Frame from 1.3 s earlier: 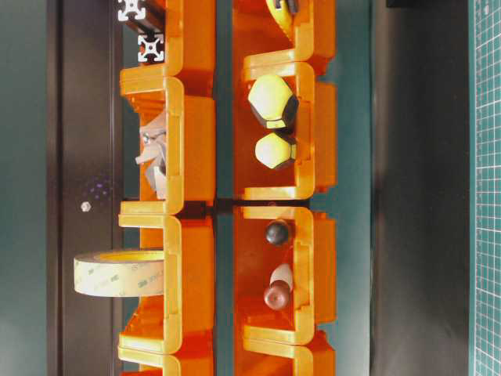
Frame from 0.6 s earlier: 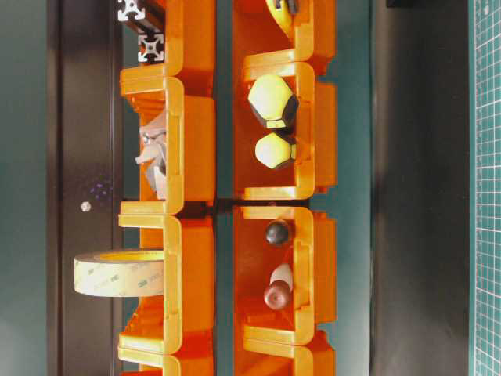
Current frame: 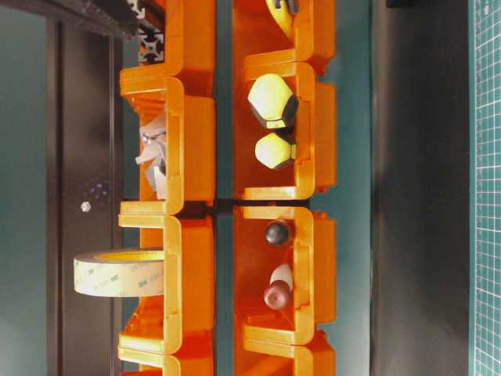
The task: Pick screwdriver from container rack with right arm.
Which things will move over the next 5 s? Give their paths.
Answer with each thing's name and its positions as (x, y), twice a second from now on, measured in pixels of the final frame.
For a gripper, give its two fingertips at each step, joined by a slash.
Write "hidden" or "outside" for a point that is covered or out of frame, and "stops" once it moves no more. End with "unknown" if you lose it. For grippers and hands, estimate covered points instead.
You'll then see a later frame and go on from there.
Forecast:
large yellow-black screwdriver: (274, 103) (274, 103) (274, 103) (274, 103) (274, 103) (267, 101) (239, 77) (232, 39) (225, 20) (207, 43) (275, 100)
black robot gripper: (135, 36)/(223, 0) (160, 14)/(246, 0) (173, 46)/(266, 39) (213, 98)/(298, 95) (232, 105)/(315, 103) (240, 106)/(310, 104) (217, 79)/(269, 77) (192, 45)/(246, 41) outside outside outside

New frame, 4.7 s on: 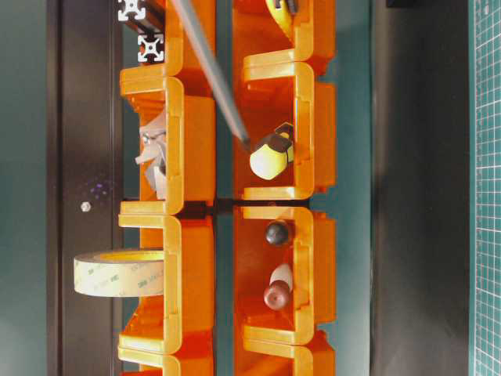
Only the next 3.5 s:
large yellow-black screwdriver: (208, 67) (325, 125) (442, 184) (493, 183) (496, 179) hidden hidden hidden
black robot gripper: outside outside (431, 155)/(481, 141) (466, 149)/(499, 136) (464, 137)/(499, 122) (402, 101)/(457, 85) (293, 59)/(348, 45) outside

